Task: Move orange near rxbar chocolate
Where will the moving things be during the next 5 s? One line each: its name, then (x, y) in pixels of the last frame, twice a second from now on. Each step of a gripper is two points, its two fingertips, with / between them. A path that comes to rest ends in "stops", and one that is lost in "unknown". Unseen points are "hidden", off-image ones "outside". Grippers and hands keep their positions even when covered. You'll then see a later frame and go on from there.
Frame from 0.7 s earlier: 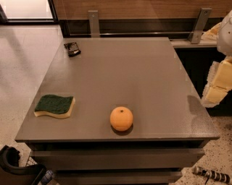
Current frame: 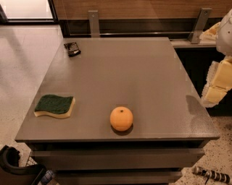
robot gripper: (200, 37)/(204, 104) (186, 47)/(189, 113) (172, 56)/(174, 122) (161, 64)/(162, 129) (155, 69)/(153, 132) (141, 81)/(138, 139) (131, 89)/(128, 144) (123, 97)/(121, 144) (115, 106)/(113, 134) (114, 108)/(112, 129) (113, 109)/(111, 129)

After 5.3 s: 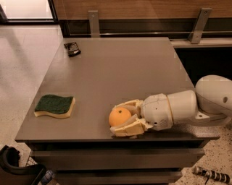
orange: (120, 119) (121, 91) (122, 64) (119, 45) (109, 43) (97, 41) (91, 42) (88, 43) (86, 47) (90, 49) (90, 50)
robot gripper: (113, 109)/(111, 130) (115, 84)/(112, 100) (116, 58)/(113, 70) (114, 40)/(110, 49) (103, 39)/(99, 47) (92, 38)/(88, 45) (86, 39)/(82, 46) (83, 40)/(79, 48) (82, 43)/(77, 51) (85, 46)/(81, 53) (86, 46)/(82, 55)

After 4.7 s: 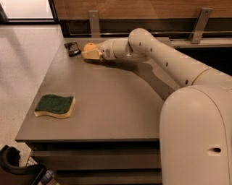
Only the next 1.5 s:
robot gripper: (86, 47)/(82, 54) (87, 46)/(81, 56) (87, 46)/(81, 58) (87, 45)/(80, 59)

